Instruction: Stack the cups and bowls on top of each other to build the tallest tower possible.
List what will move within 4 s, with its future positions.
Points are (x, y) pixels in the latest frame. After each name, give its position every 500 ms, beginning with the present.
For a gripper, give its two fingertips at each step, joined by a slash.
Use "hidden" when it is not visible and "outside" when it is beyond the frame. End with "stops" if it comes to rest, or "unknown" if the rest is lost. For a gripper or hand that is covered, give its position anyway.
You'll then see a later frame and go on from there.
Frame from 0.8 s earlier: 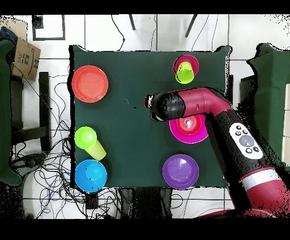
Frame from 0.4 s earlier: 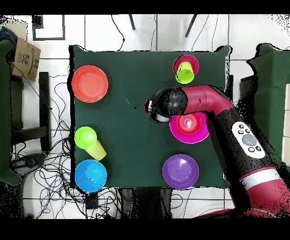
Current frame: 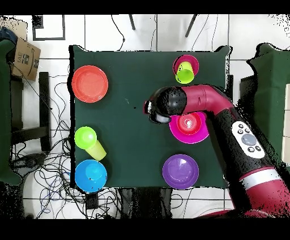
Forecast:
gripper: (150, 110)/(159, 112) (140, 108)/(149, 109) (125, 101)/(134, 102) (119, 90)/(127, 94) (119, 82)/(128, 86) (117, 79)/(124, 84) (113, 79)/(120, 85) (107, 79)/(114, 85) (102, 80)/(109, 86)

